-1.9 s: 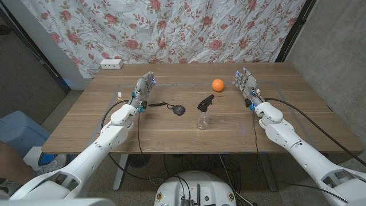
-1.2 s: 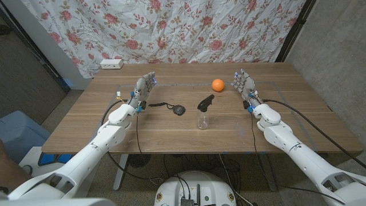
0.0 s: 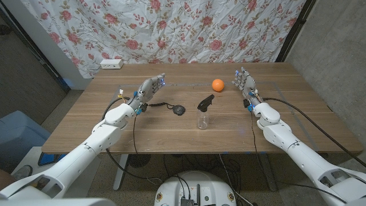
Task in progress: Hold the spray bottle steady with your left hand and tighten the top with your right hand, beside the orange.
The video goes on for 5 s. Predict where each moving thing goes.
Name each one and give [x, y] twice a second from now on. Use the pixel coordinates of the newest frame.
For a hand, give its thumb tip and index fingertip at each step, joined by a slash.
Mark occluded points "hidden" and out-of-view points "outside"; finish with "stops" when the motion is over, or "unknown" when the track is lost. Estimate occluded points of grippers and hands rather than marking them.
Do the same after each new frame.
left hand: [160, 78]/[164, 74] [163, 81]/[169, 76] [167, 83]/[172, 77] [171, 87]/[176, 80] [174, 94]/[179, 85] [176, 100]/[182, 89] [178, 105]/[185, 93] [182, 109]/[189, 96] [186, 111]/[194, 98] [190, 114]/[198, 101] [194, 116]/[202, 102]

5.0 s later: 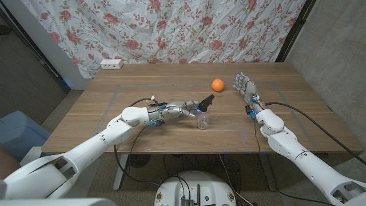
clear spray bottle with black top: [204, 113] [204, 113] [204, 113] [204, 112] [205, 111] [204, 108] [203, 104] [202, 101] [201, 97] [204, 95] [206, 95]
left hand: [194, 116]/[202, 102] [197, 119]/[204, 104] [199, 120]/[205, 106] [200, 122]/[206, 107] [202, 121]/[206, 106] [202, 118]/[206, 103] [202, 114]/[205, 100] [201, 110]/[204, 97] [201, 106]/[203, 94] [203, 105]/[205, 93] [205, 104]/[206, 92]
right hand: [243, 80]/[241, 73] [244, 81]/[243, 73] [246, 81]/[244, 73] [247, 81]/[245, 73] [247, 81]/[246, 74] [246, 79]/[244, 72] [245, 76]/[242, 69] [244, 74]/[241, 66] [243, 73]/[241, 64] [243, 74]/[240, 63] [238, 70]/[238, 61]

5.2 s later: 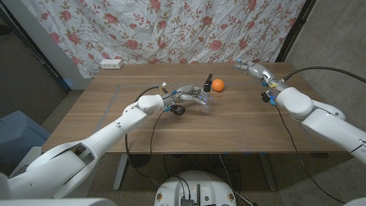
right hand: [234, 66]/[237, 61] [229, 70]/[232, 60] [227, 73]/[227, 60] [224, 77]/[222, 62] [221, 81]/[217, 64] [217, 83]/[213, 68] [215, 85]/[210, 71] [213, 87]/[209, 73] [213, 88]/[208, 75] [214, 88]/[209, 77] [213, 88]/[212, 79]

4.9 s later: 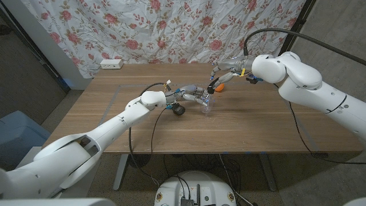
right hand: [213, 88]/[211, 79] [213, 88]/[213, 80] [212, 87]/[215, 80] [212, 87]/[217, 80] [211, 86]/[218, 80] [210, 85]/[218, 81] [209, 84]/[219, 81] [208, 83]/[220, 81] stops

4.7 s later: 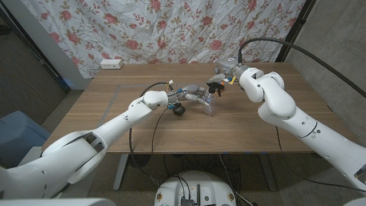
right hand: [207, 83]/[221, 83] [209, 82]/[221, 84] [210, 81]/[222, 85] [212, 80]/[222, 85] [207, 78]/[223, 81] [207, 78]/[221, 78] [211, 77]/[220, 72] [216, 78]/[218, 72] [220, 79]/[216, 71] [223, 81]/[214, 70] [223, 83]/[213, 71]

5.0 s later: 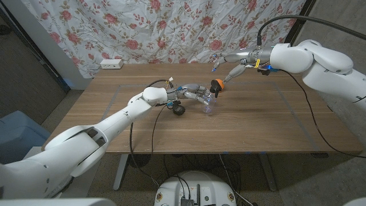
right hand: [223, 83]/[213, 71] [224, 85]/[212, 74] [225, 88]/[212, 77] [225, 90]/[212, 79] [225, 91]/[212, 80] [225, 91]/[213, 82] [224, 91]/[214, 83] [222, 92]/[214, 84] [220, 92]/[215, 86] [218, 91]/[216, 86] [217, 89]/[218, 86]

